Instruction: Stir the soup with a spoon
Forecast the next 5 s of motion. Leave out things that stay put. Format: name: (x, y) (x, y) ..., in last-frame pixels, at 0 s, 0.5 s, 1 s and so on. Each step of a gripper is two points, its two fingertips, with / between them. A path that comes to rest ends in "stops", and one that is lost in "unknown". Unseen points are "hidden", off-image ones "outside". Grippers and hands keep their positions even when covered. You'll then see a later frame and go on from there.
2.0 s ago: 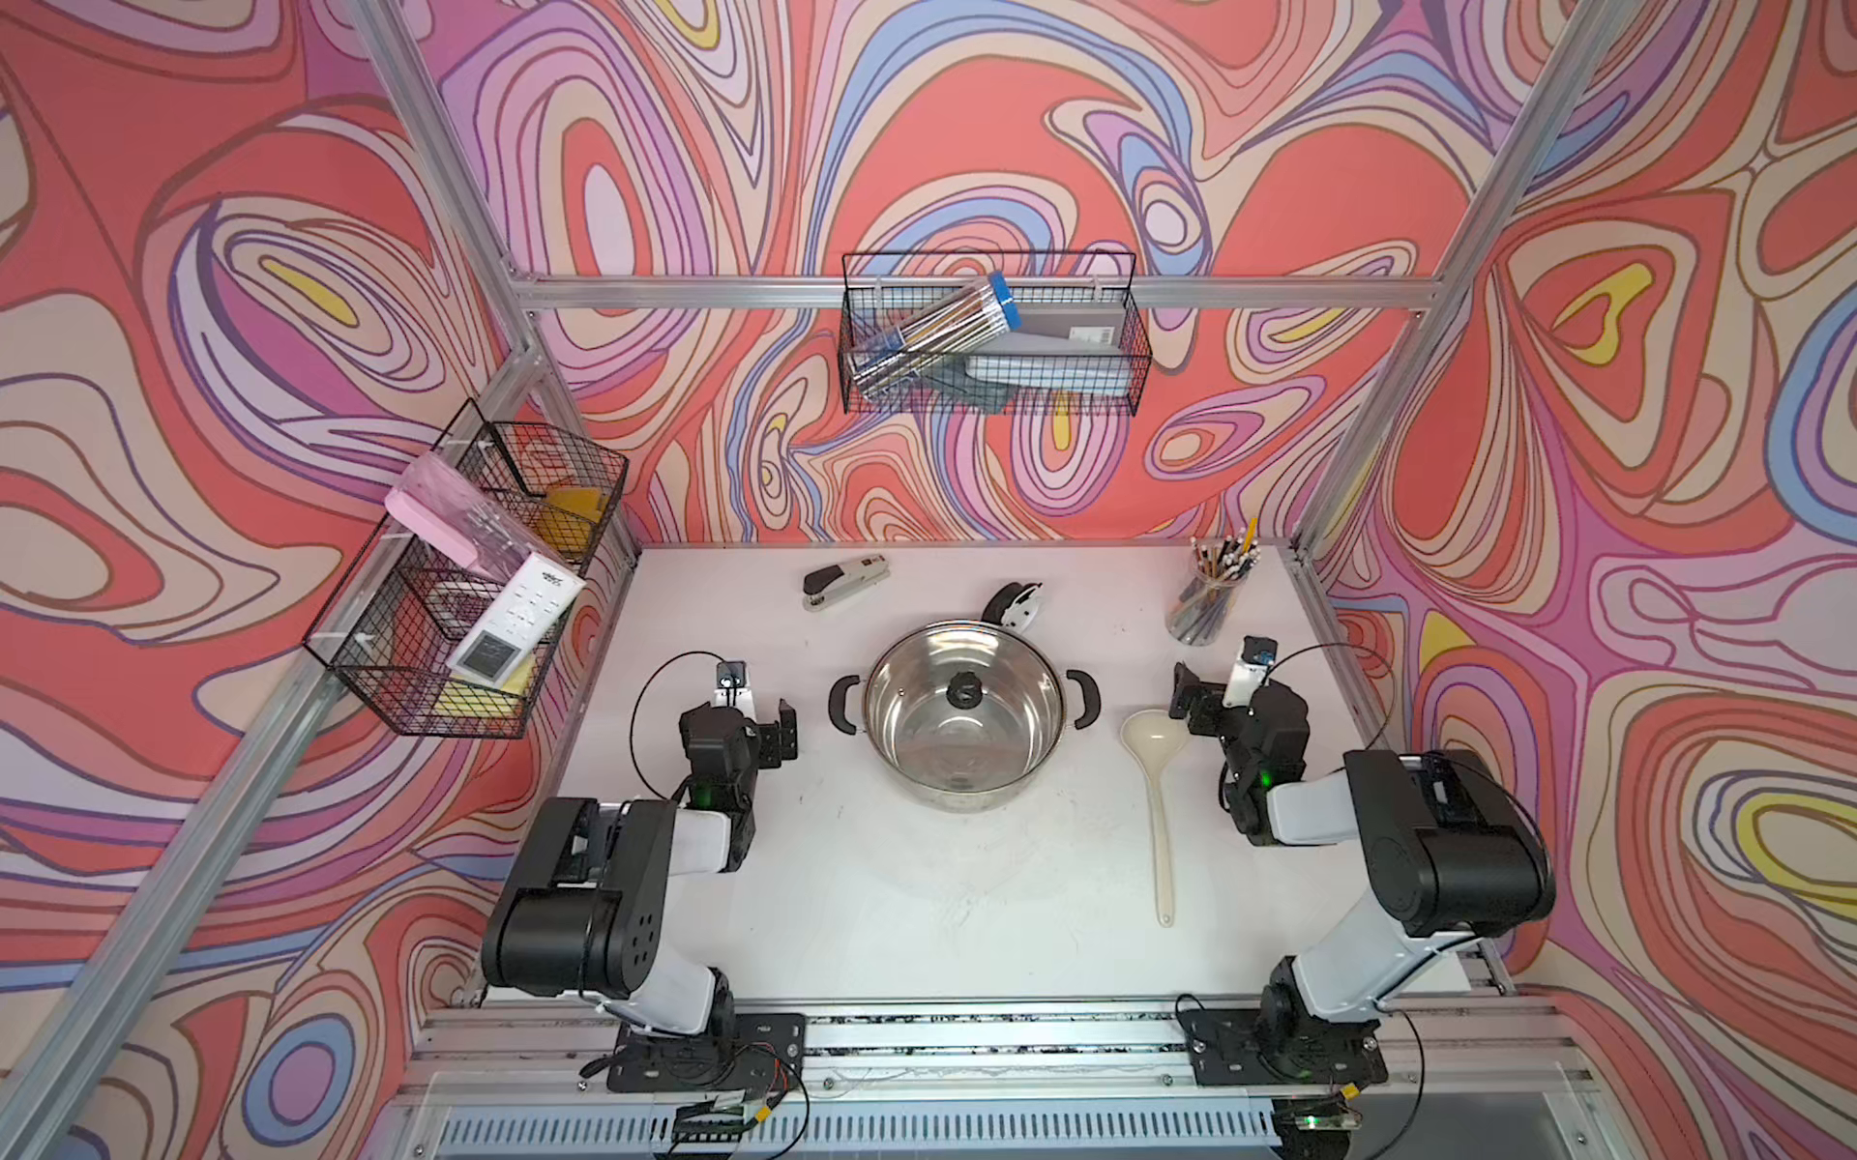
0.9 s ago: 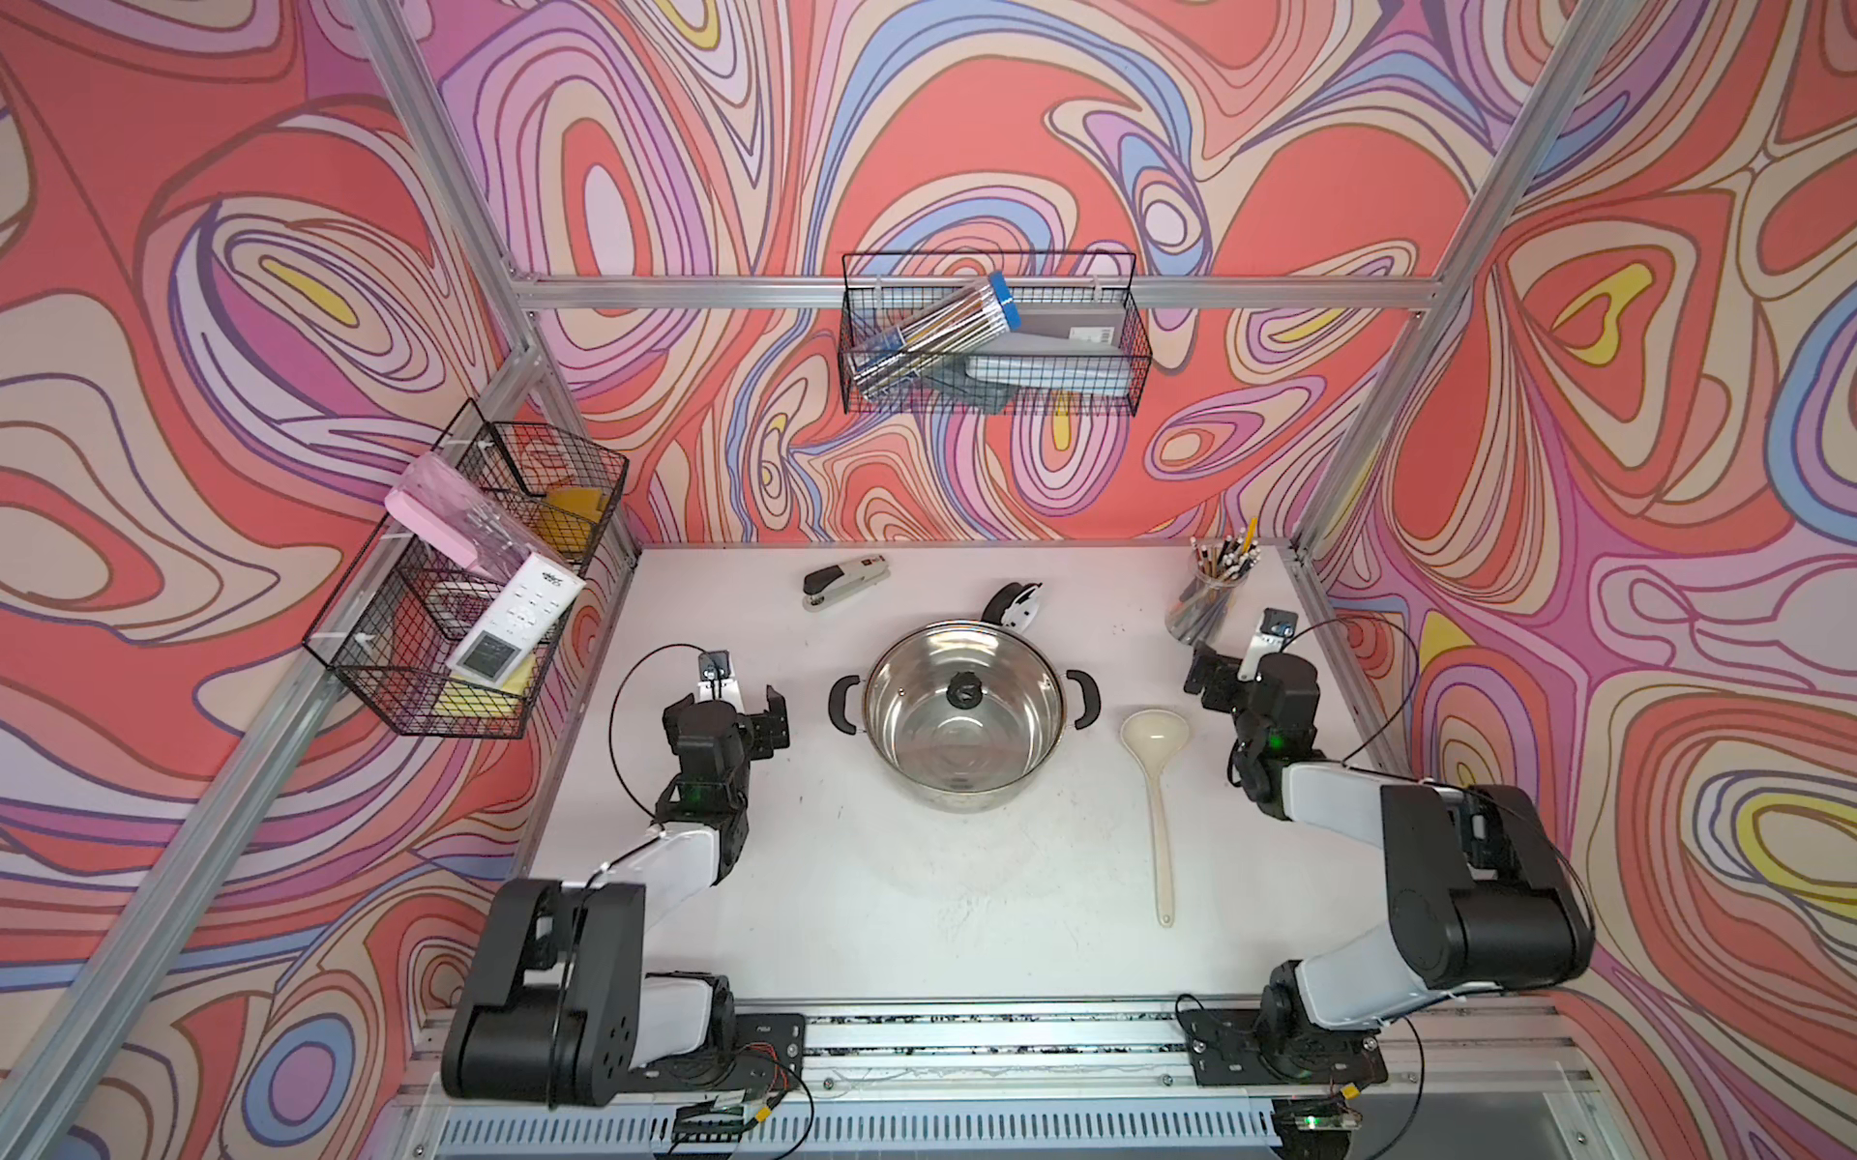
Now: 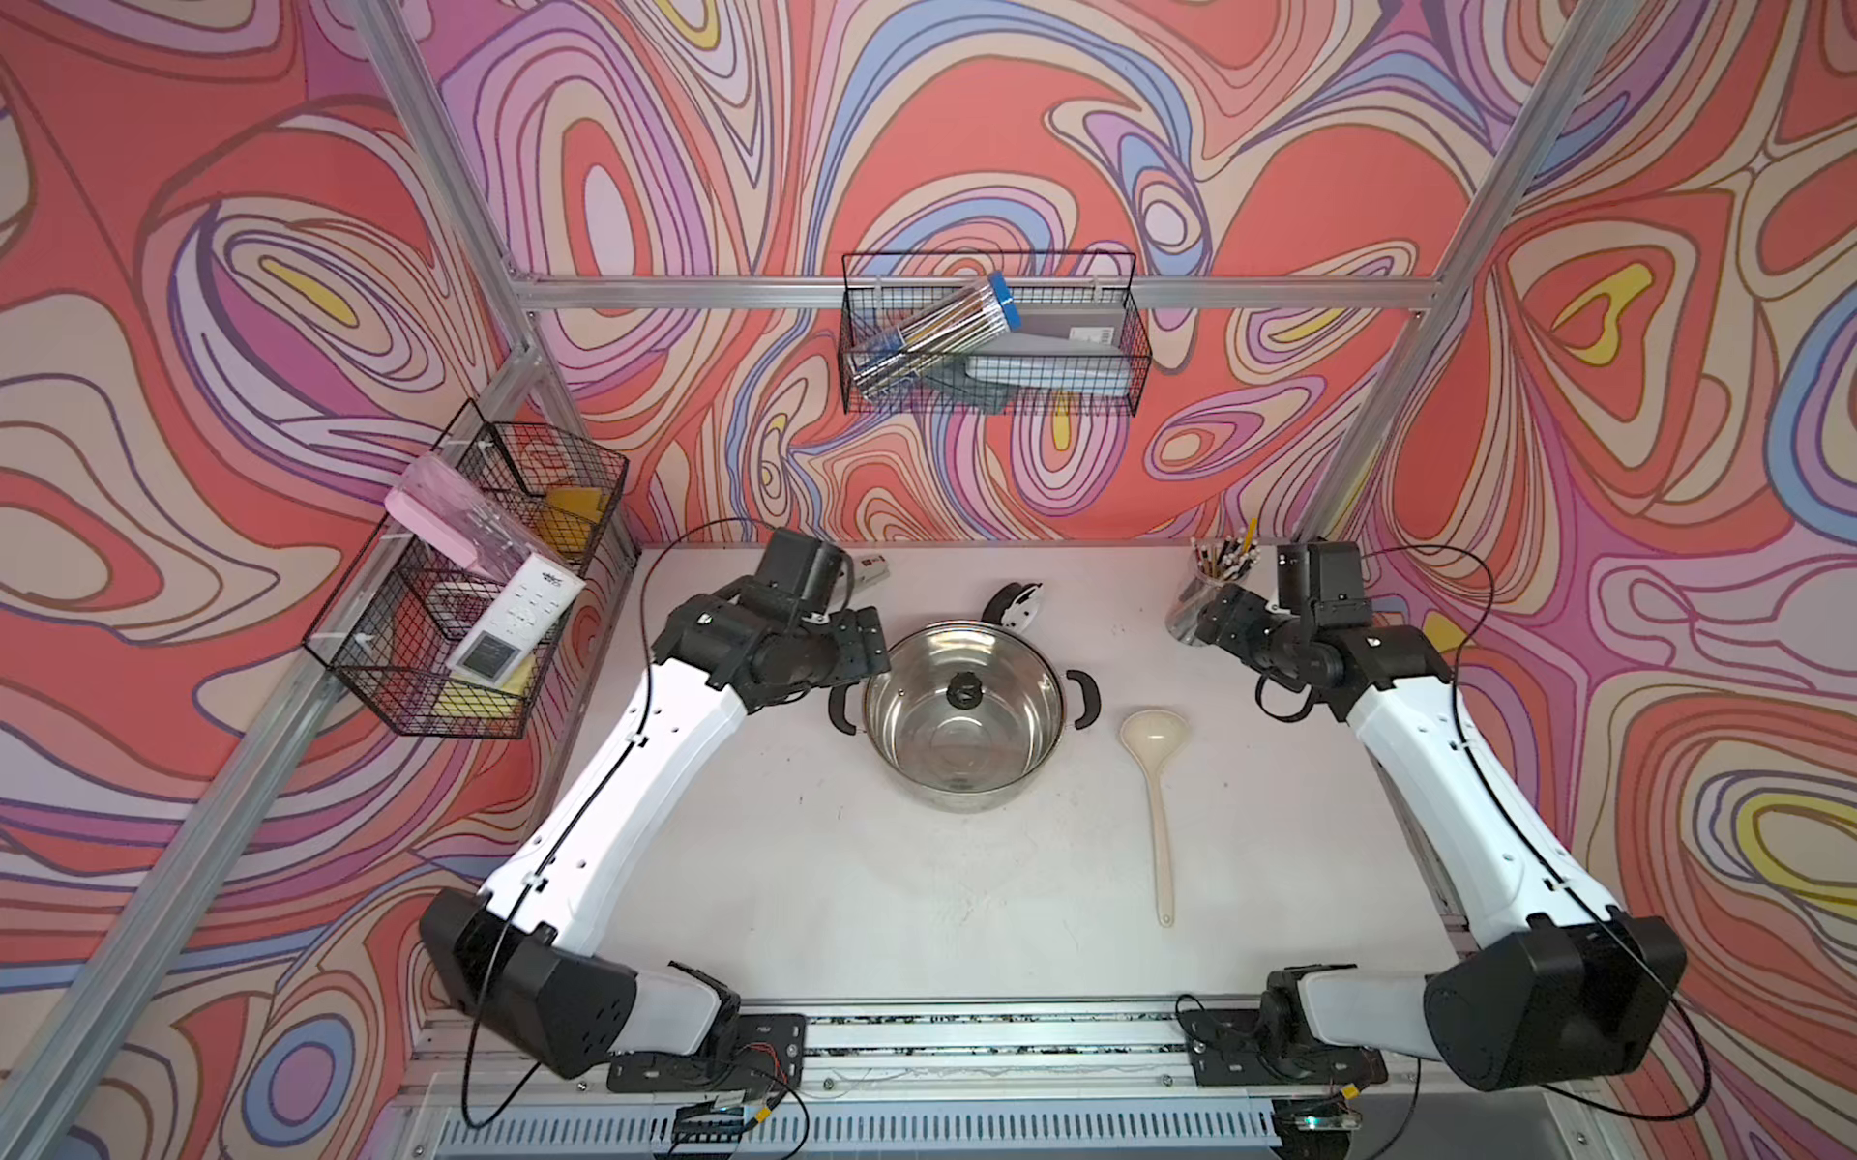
glass pot lid with black knob: (963, 702) (963, 702) (963, 702) (962, 700) (958, 696) (773, 691) (722, 804) stops
robot's left gripper: (809, 668)/(881, 648) (930, 669)/(978, 672) (948, 688)/(989, 692) (950, 695)/(984, 699) (951, 683)/(972, 685) (758, 661)/(786, 654) (705, 805)/(730, 791) (716, 791)/(737, 778) (707, 799)/(751, 770) (696, 763)/(744, 727) (721, 790)/(767, 751)
robot's right gripper: (1203, 614)/(1261, 649) (1140, 600)/(1202, 622) (1155, 618)/(1218, 641) (1156, 628)/(1219, 651) (1156, 631)/(1220, 654) (1138, 633)/(1199, 655) (1119, 684)/(1177, 710) (1115, 773)/(1176, 805) (1119, 800)/(1181, 829) (1129, 810)/(1174, 829) (1139, 826)/(1173, 840)

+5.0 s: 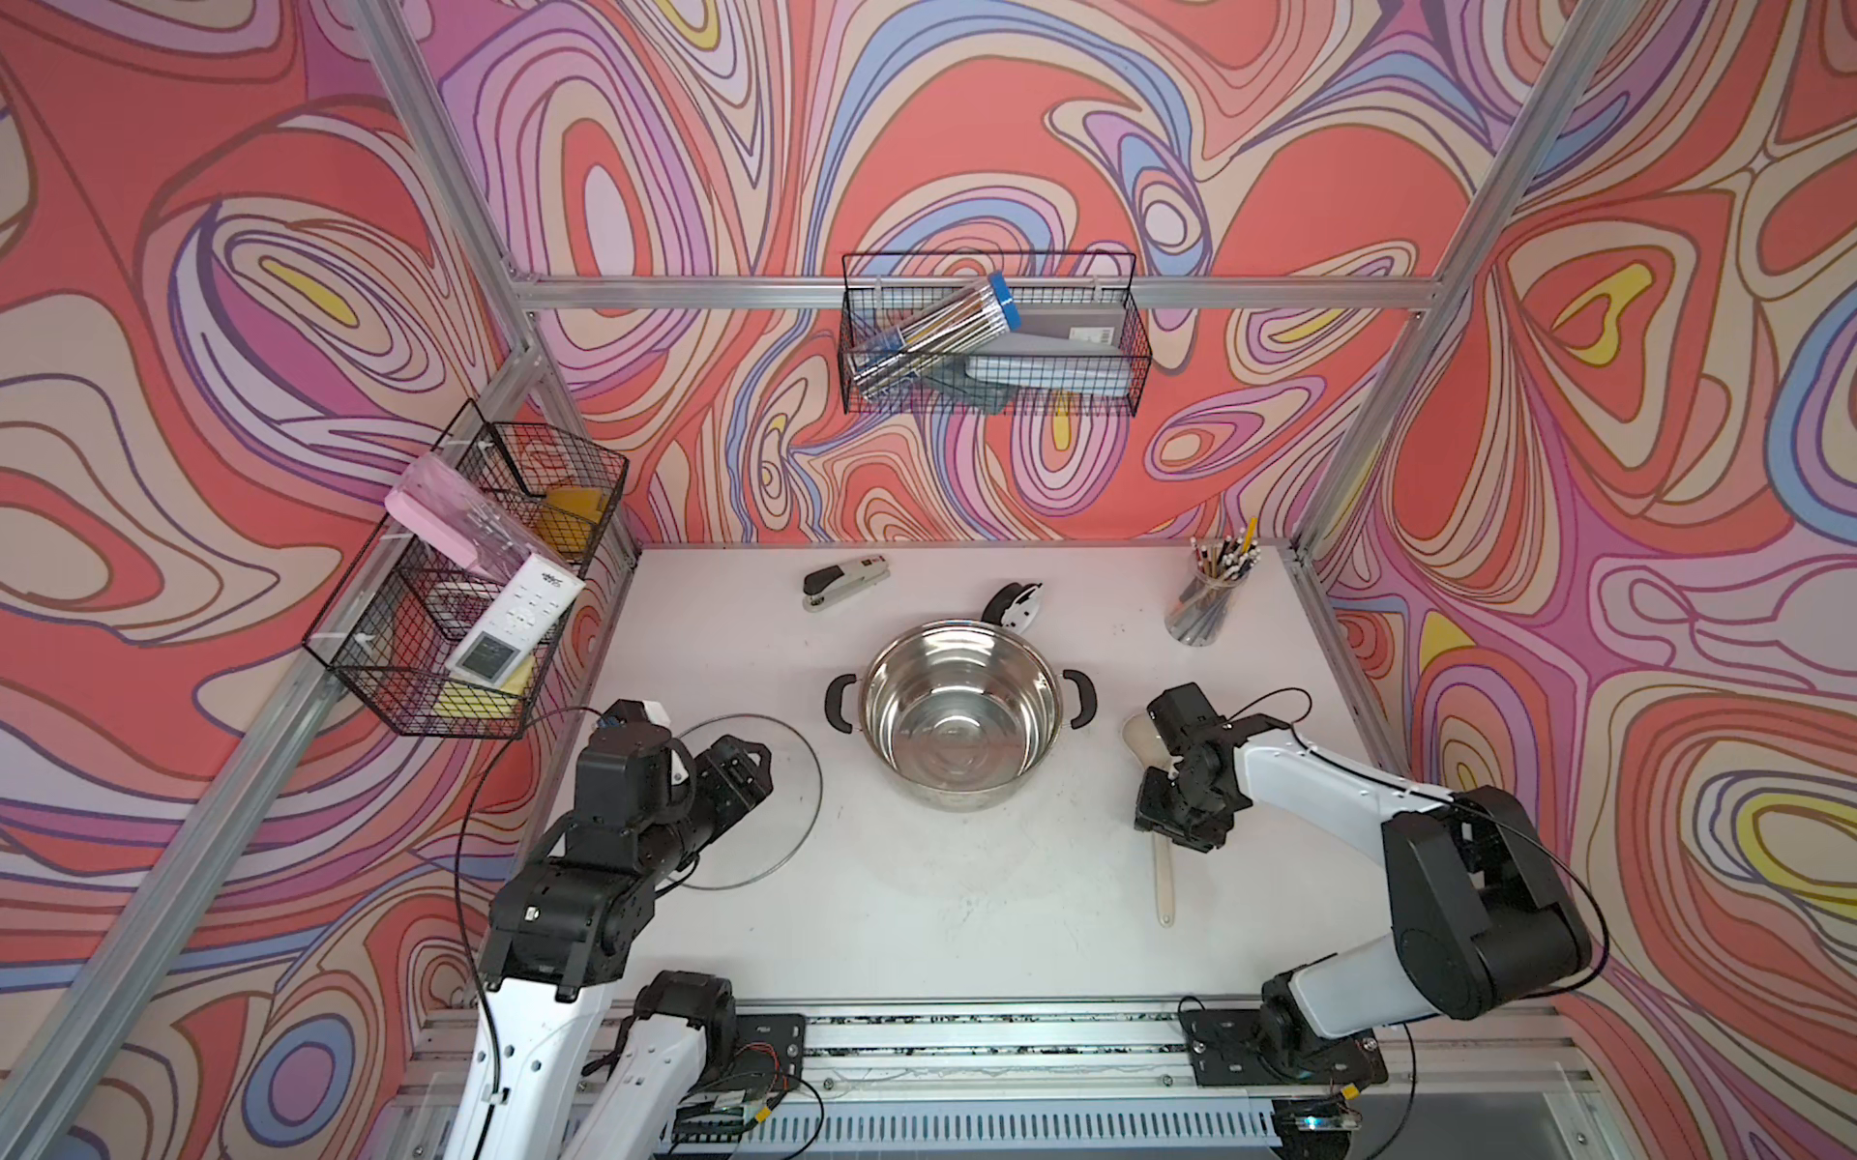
cream long-handled spoon: (1158, 797) (1167, 785) (1177, 720) (1156, 589) (1086, 556) (1055, 543) (1046, 547) (1035, 553) (973, 579) (896, 668) (880, 700)
robot's left gripper: (721, 790)/(767, 751) (763, 768)/(807, 729) (861, 701)/(911, 679) (939, 648)/(985, 636) (961, 648)/(1008, 636) (982, 645)/(1010, 636) (989, 638)/(1003, 634) (990, 638)/(992, 638) (939, 651)/(943, 650) (858, 729)/(863, 729) (867, 737)/(873, 738)
robot's right gripper: (1139, 826)/(1173, 840) (1151, 826)/(1162, 831) (1173, 750)/(1186, 755) (1129, 608)/(1139, 617) (1039, 569)/(1045, 581) (1016, 559)/(1021, 572) (1010, 569)/(1015, 581) (1005, 573)/(1010, 585) (1018, 534)/(1055, 581) (1055, 577)/(1127, 577) (1015, 709)/(1082, 696)

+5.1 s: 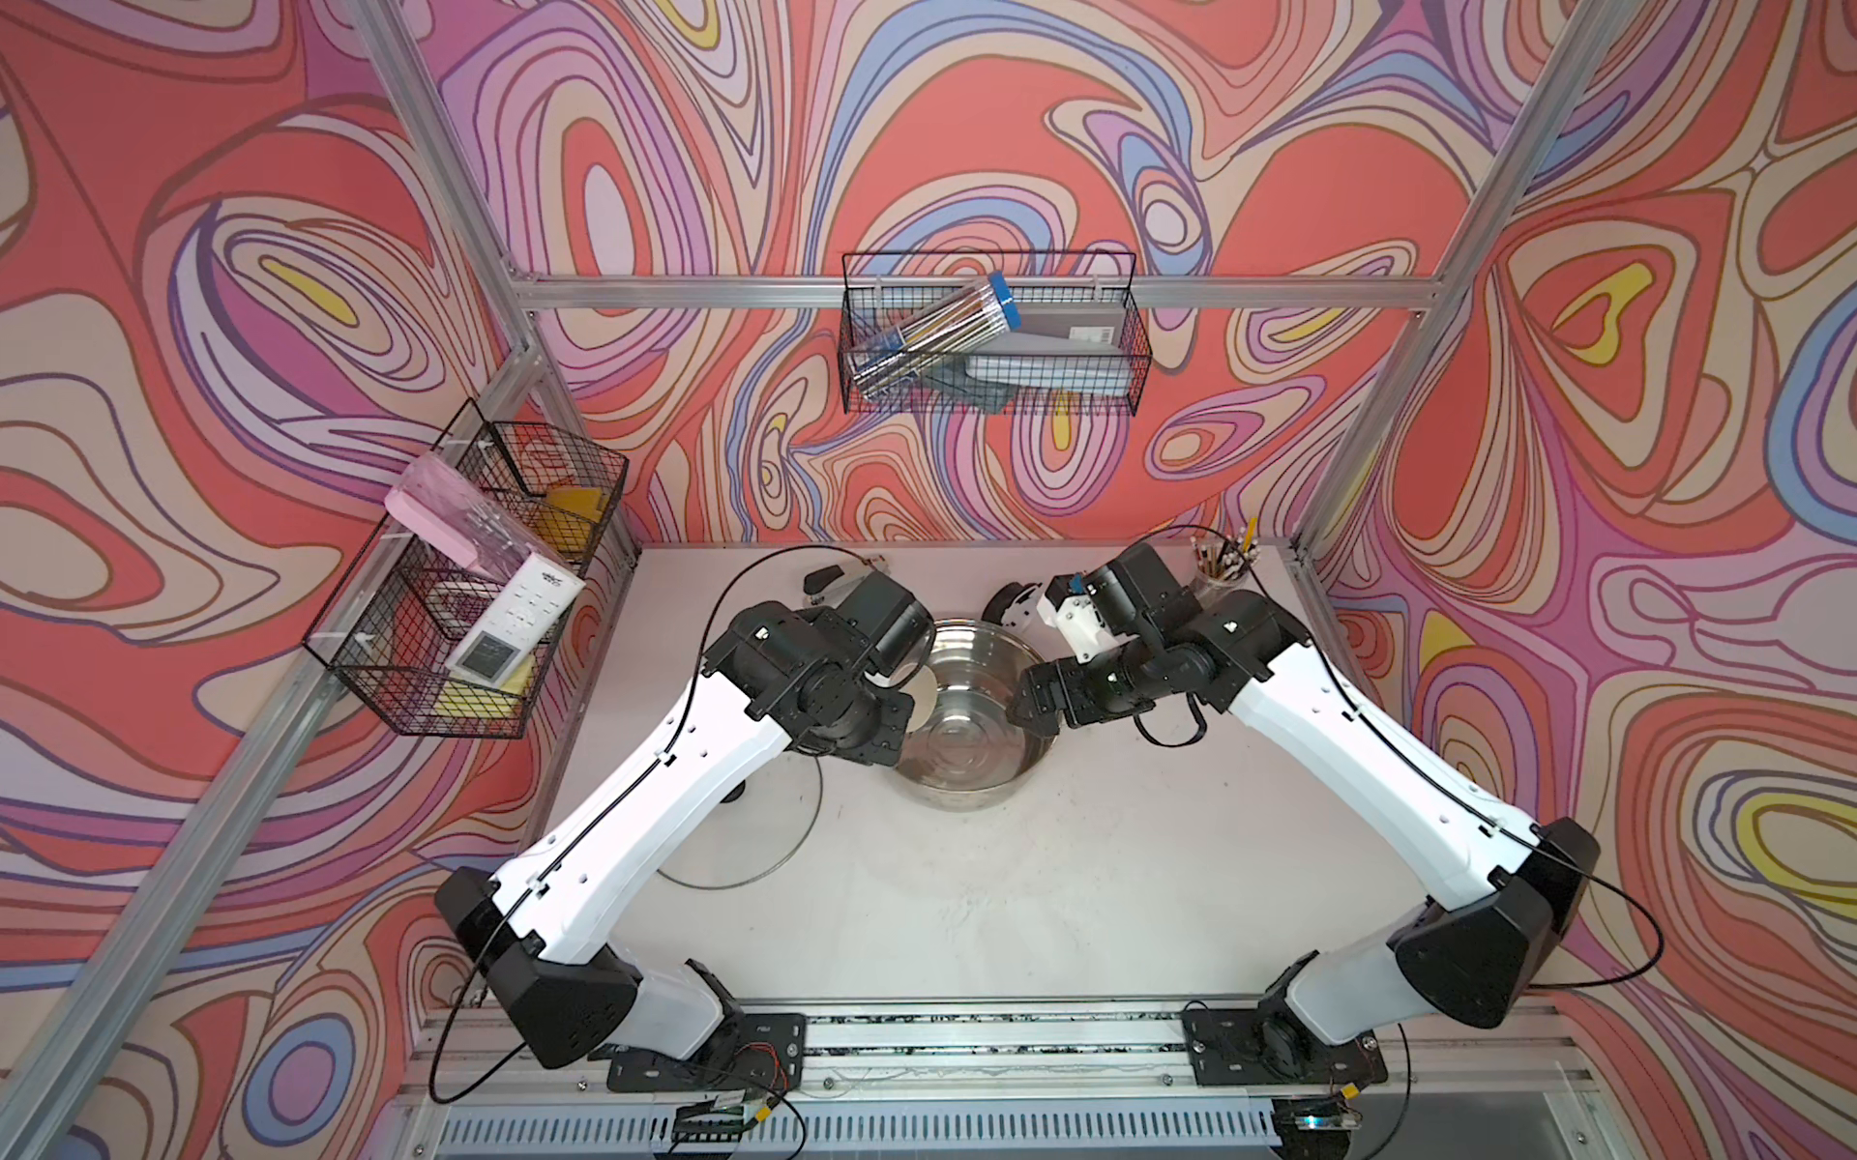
cream long-handled spoon: (879, 705) (912, 706) (972, 690) (972, 737) (935, 732) (917, 708) (975, 693) (978, 742) (921, 734) (928, 690) (980, 699)
robot's left gripper: (870, 738)/(875, 739) (884, 731)/(889, 733) (946, 708)/(951, 710) (959, 761)/(964, 763) (902, 774)/(906, 776) (890, 722)/(895, 724) (958, 710)/(962, 711) (946, 772)/(951, 774) (878, 760)/(883, 761) (910, 705)/(915, 706) (970, 728)/(974, 729)
robot's right gripper: (1012, 715)/(1079, 702) (1023, 705)/(1092, 691) (1044, 689)/(1116, 676) (1050, 687)/(1124, 675) (1045, 688)/(1118, 678) (1040, 694)/(1113, 683) (1038, 695)/(1110, 683) stops

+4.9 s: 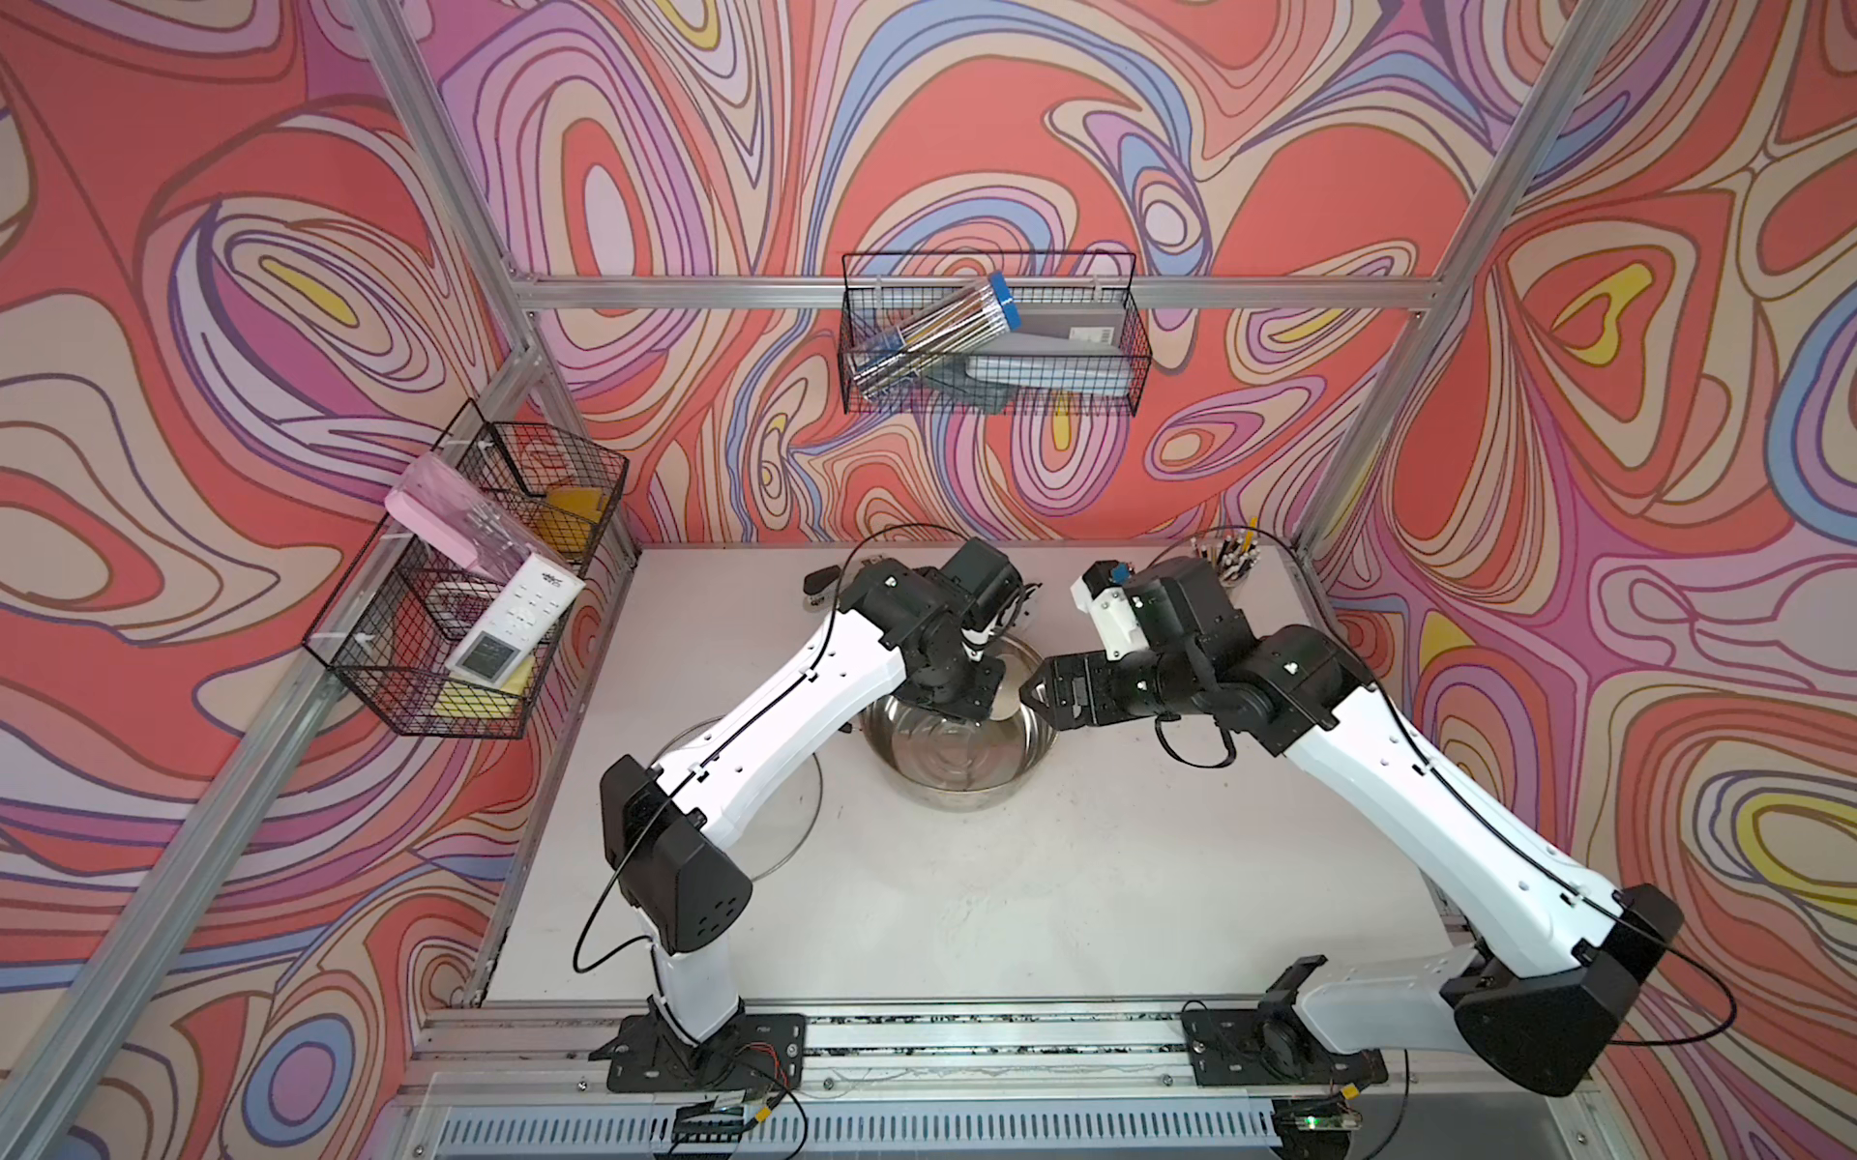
cream long-handled spoon: (984, 690) (966, 737) (909, 715) (951, 685) (984, 727) (933, 737) (914, 696) (972, 690) (946, 742) (914, 696) (952, 673)
robot's left gripper: (964, 708)/(969, 709) (929, 763)/(934, 765) (886, 737)/(891, 739) (937, 707)/(941, 708) (960, 758)/(964, 760) (898, 766)/(904, 767) (895, 721)/(900, 722) (947, 715)/(952, 716) (922, 762)/(927, 763) (891, 720)/(896, 722) (934, 702)/(939, 704)
robot's right gripper: (1025, 694)/(1095, 684) (1023, 700)/(1092, 690) (1019, 698)/(1087, 688) (1027, 706)/(1097, 696) (1033, 705)/(1103, 696) (1024, 707)/(1093, 698) (1020, 718)/(1086, 704) stops

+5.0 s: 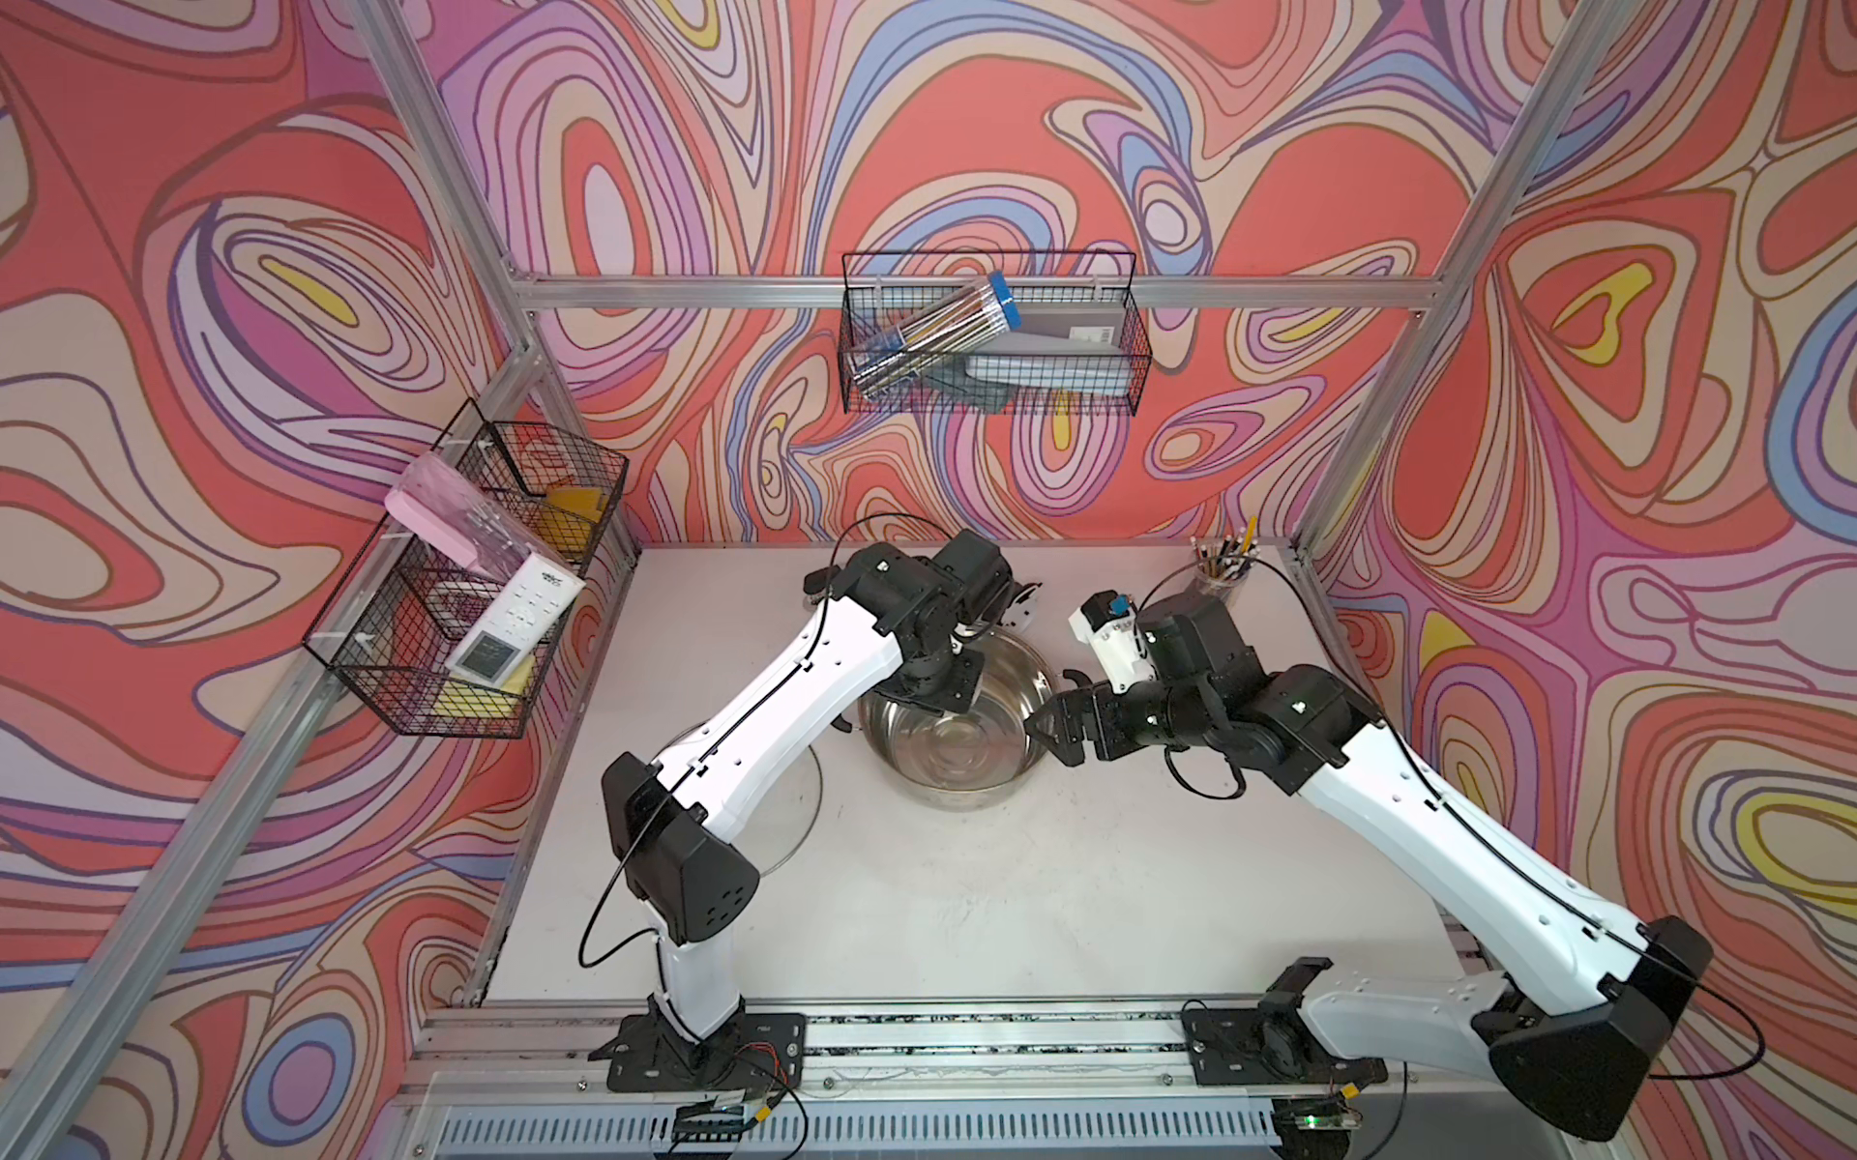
cream long-handled spoon: (952, 673) (975, 722) (914, 716) (920, 676) (974, 690) (949, 730) (908, 699) (955, 676) (969, 737) (908, 722) (934, 670)
robot's left gripper: (934, 702)/(939, 704) (949, 741)/(953, 742) (896, 742)/(901, 743) (905, 701)/(910, 702) (965, 713)/(969, 714) (909, 761)/(914, 762) (886, 721)/(891, 723) (940, 706)/(945, 707) (944, 760)/(949, 762) (887, 750)/(892, 752) (921, 700)/(925, 701)
robot's right gripper: (1029, 726)/(1094, 706) (1024, 717)/(1089, 697) (989, 737)/(1052, 709) stops

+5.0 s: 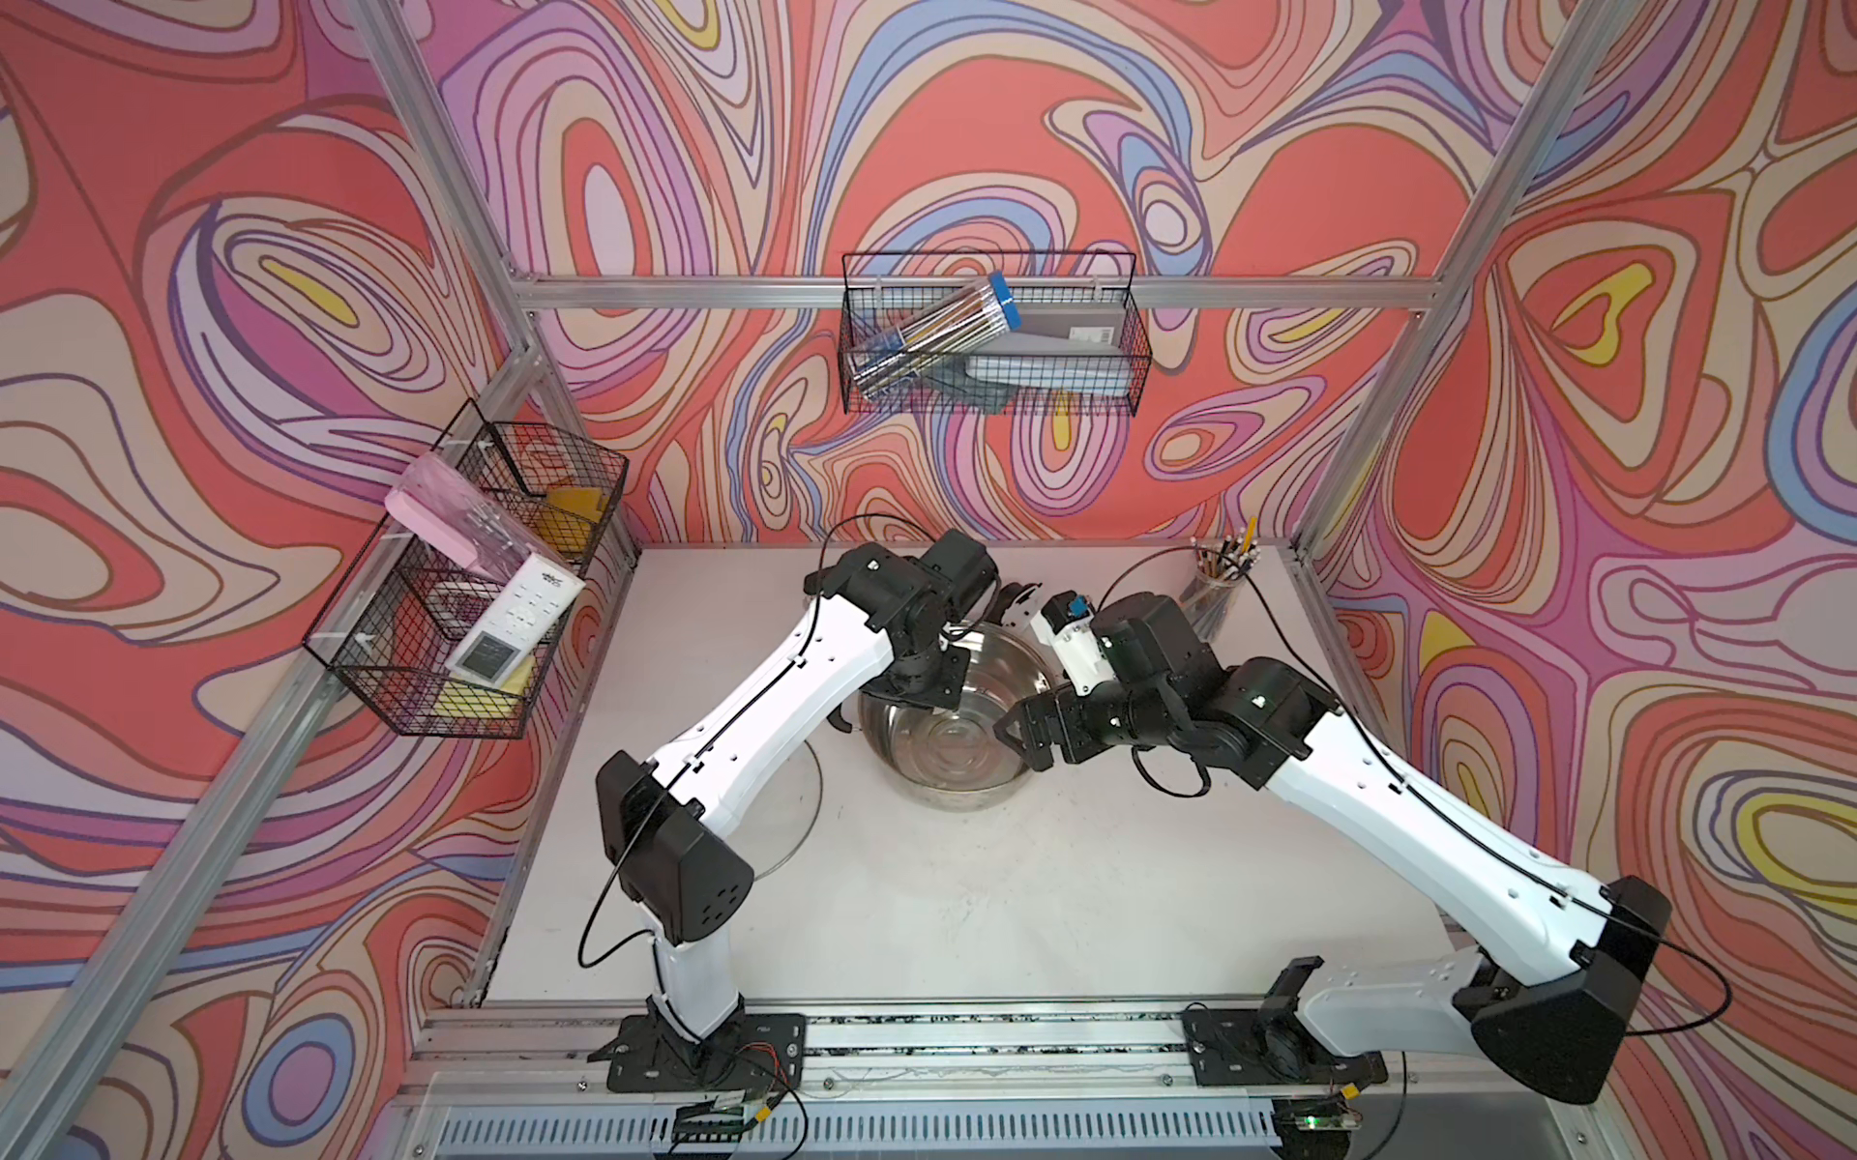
cream long-handled spoon: (934, 670) (986, 713) (937, 733) (934, 690) (977, 687) (972, 728) (905, 693) (963, 670) (971, 721) (909, 709) (917, 661)
robot's left gripper: (921, 700)/(925, 701) (969, 741)/(973, 742) (901, 760)/(906, 762) (906, 713)/(911, 715) (968, 712)/(973, 713) (943, 756)/(948, 757) (894, 717)/(899, 718) (943, 693)/(948, 694) (952, 744)/(957, 745) (879, 730)/(884, 732) (908, 686)/(913, 686)

